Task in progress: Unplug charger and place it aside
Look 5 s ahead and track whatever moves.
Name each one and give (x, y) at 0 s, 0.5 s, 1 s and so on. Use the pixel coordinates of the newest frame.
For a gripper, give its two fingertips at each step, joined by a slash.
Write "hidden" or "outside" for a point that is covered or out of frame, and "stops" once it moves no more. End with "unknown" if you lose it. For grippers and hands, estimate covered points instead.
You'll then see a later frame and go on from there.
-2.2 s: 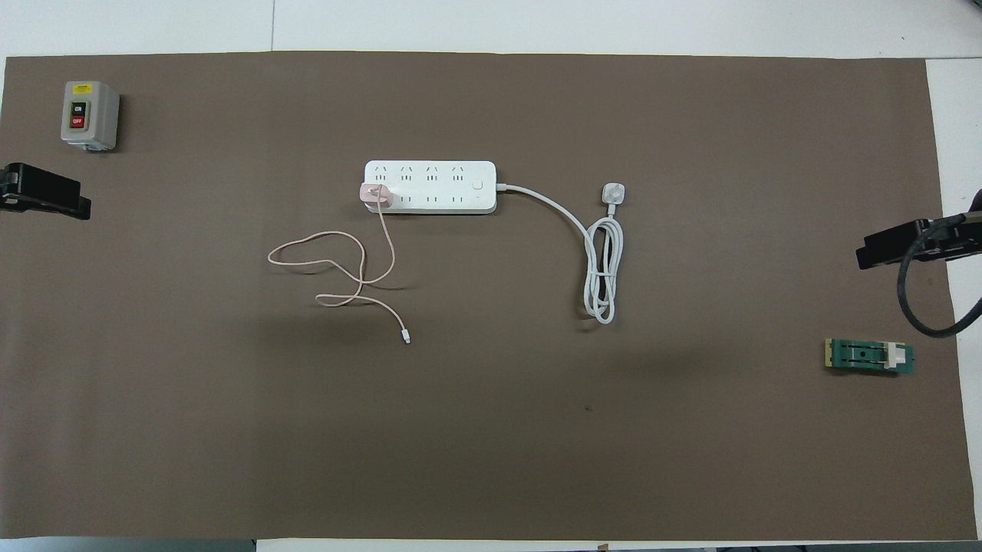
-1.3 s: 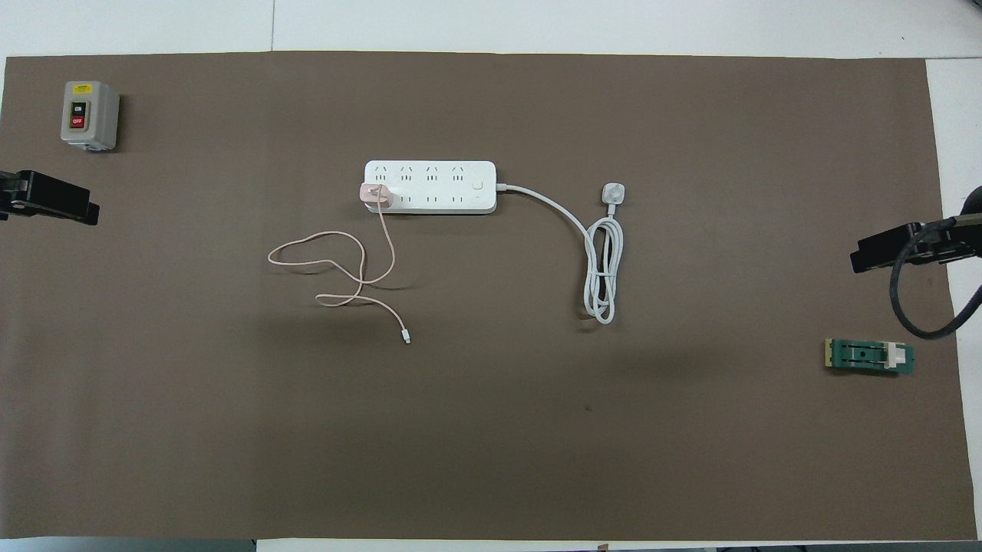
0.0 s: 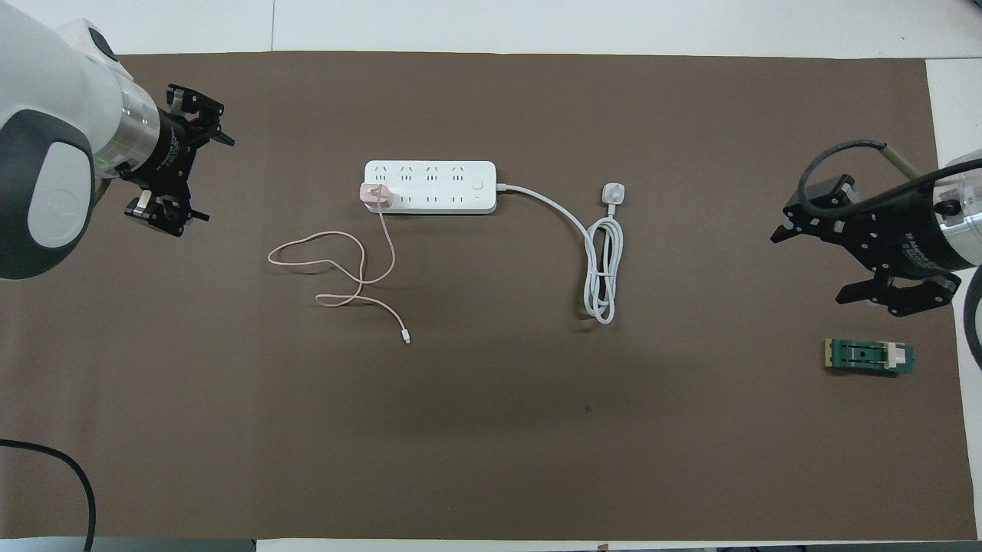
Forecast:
robot's left gripper: (224, 143)/(202, 212) (291, 160)/(280, 225) (336, 172)/(330, 231) (345, 167)/(344, 223) (366, 170)/(366, 224) (370, 162)/(371, 216) (371, 176)/(372, 227) (373, 179)/(373, 227) (373, 176)/(373, 218) (374, 187)/(374, 200) (374, 194)/(374, 194)
robot's right gripper: (836, 291)/(777, 235) (710, 285)/(681, 222) (597, 255)/(583, 194) (528, 234)/(521, 177) (506, 218)/(504, 164) (493, 221)/(492, 169) (485, 215)/(483, 163) stops

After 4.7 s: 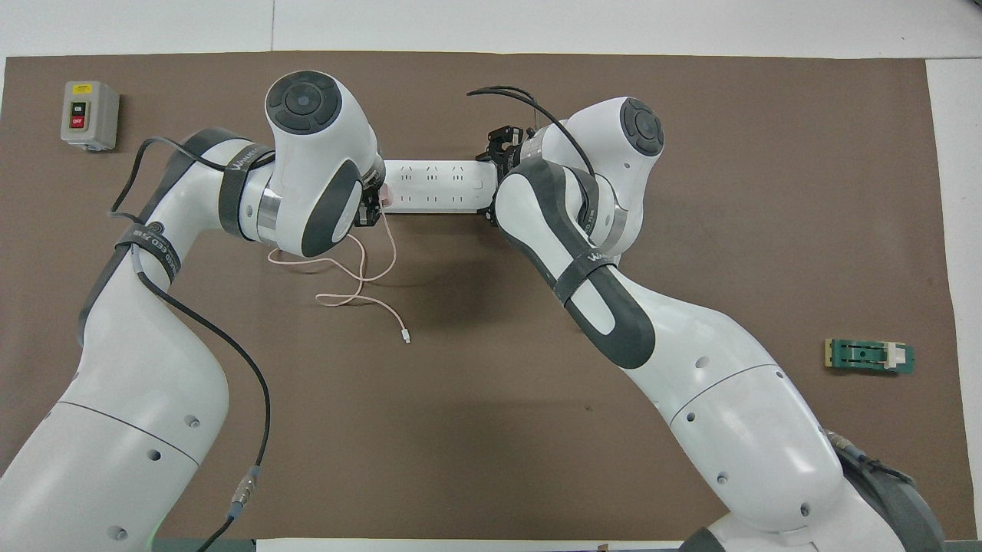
pink charger with cable: (374, 193) (374, 192) (364, 178) (345, 187) (276, 239) (220, 303) (204, 313) (207, 337) (209, 353) stops
robot's left gripper: (374, 194)/(374, 194) (374, 193)/(374, 194) (359, 176)/(359, 177) (340, 185)/(340, 186) (277, 235)/(277, 235) (219, 297)/(218, 298) (208, 310)/(207, 310) (207, 314)/(192, 317) (207, 311)/(151, 323) (159, 286)/(92, 301) (94, 262)/(13, 281)
robot's right gripper: (482, 208)/(481, 161) (482, 209)/(481, 161) (482, 209)/(481, 161) (483, 205)/(480, 152) (576, 193)/(548, 137) (796, 202)/(731, 164) (924, 222)/(836, 220) (931, 243)/(841, 243) (961, 257)/(875, 259) (935, 269)/(853, 271) (947, 270)/(863, 272)

